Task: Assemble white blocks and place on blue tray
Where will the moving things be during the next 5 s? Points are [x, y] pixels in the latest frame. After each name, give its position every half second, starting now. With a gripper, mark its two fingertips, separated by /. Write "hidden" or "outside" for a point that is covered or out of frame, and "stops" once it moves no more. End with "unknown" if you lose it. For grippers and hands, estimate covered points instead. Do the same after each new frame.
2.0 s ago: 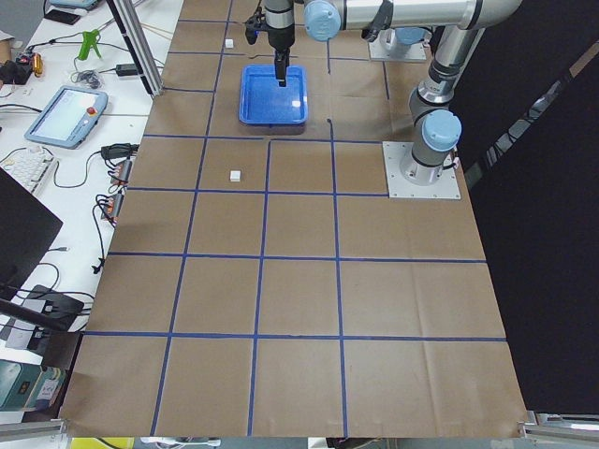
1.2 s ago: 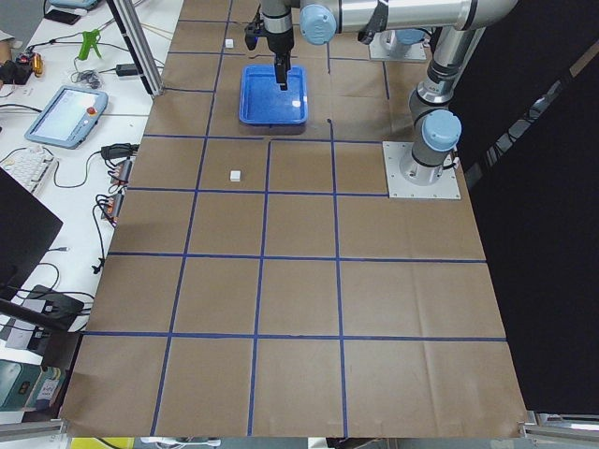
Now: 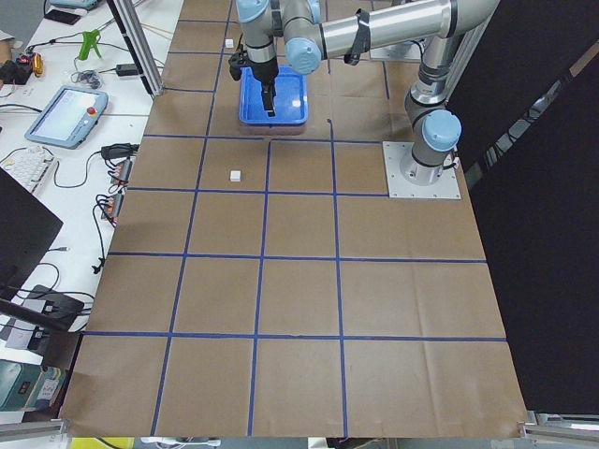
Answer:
white block: [235, 176] [235, 176] [235, 176] [235, 176] [235, 176] [235, 176] [235, 176] [235, 176] [237, 168] [240, 155] [247, 137]
robot's left gripper: [273, 116]/[273, 97] [260, 138]/[260, 119] [249, 156]/[250, 138] [245, 171]/[245, 153] [240, 180]/[240, 162] [238, 181]/[239, 162] [232, 180]/[233, 163] [235, 182]/[235, 167] [235, 182]/[236, 168] [234, 176]/[235, 169] [247, 138]/[251, 131]
robot's right gripper: outside outside outside outside [240, 10]/[220, 9] [238, 27]/[219, 28] [239, 36]/[220, 37] [243, 40]/[224, 42] [242, 44]/[223, 44] stops

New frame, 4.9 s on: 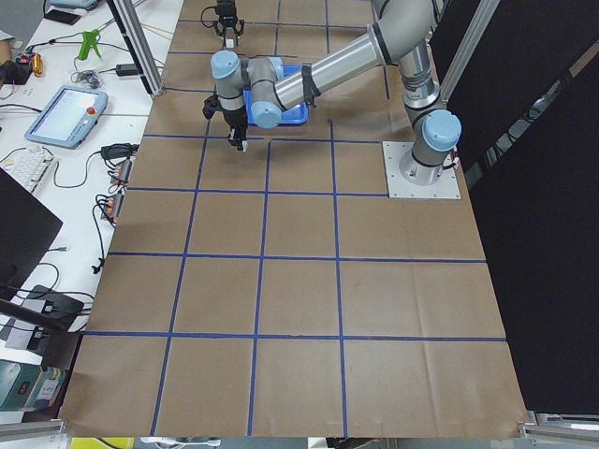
white block: [242, 145] [262, 113] [266, 99] [267, 91] [271, 91] [279, 93] [277, 96] stops
white block: [229, 43] [229, 43] [229, 42] [227, 35] [234, 25] [245, 16] [255, 19] [259, 20] [259, 20] [259, 25] [259, 41]
robot's left gripper: [241, 150]/[244, 143] [258, 116]/[264, 111] [265, 101]/[273, 99] [262, 93]/[270, 94] [272, 94]/[280, 94] [275, 96]/[284, 96] [273, 98]/[281, 98] [271, 98]/[284, 98] [267, 96]/[285, 96] [263, 83]/[285, 82] [272, 68]/[296, 63]
robot's right gripper: [238, 47]/[227, 47] [236, 46]/[227, 46] [234, 45]/[227, 45] [232, 39]/[225, 39] [236, 25]/[228, 24] [250, 20]/[242, 20] [264, 23]/[256, 22] [265, 24]/[257, 23] [265, 24]/[257, 23] [265, 24]/[257, 23] [265, 35]/[257, 34]

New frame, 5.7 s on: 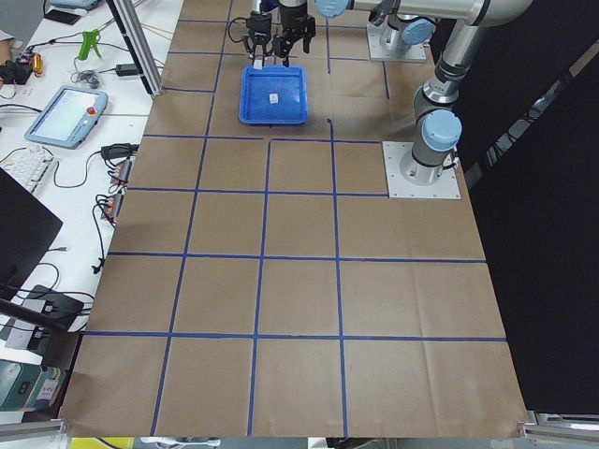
white block: [258, 64] [262, 77] [268, 84] [271, 89] [271, 91] stops
robot's right gripper: [263, 69]/[255, 67] [267, 80]/[259, 80] [274, 88]/[266, 87] [277, 94]/[269, 93] stops

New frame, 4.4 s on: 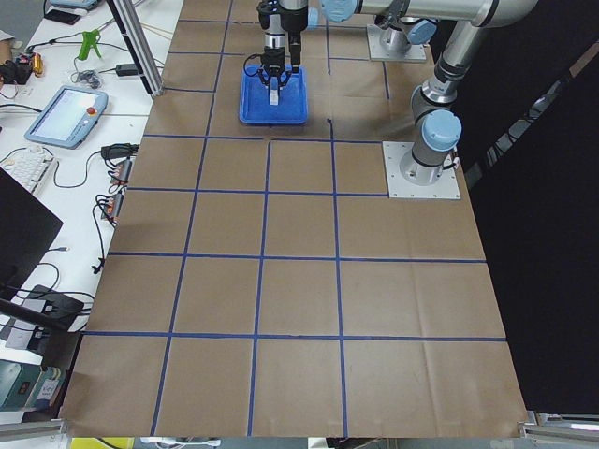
robot's right gripper: [279, 97]/[271, 97] [279, 98]/[271, 97] [280, 97]/[270, 96] [284, 94]/[264, 92] [282, 84]/[261, 82] [283, 63]/[263, 61] [284, 39]/[267, 34] [279, 16]/[270, 6] outside outside outside

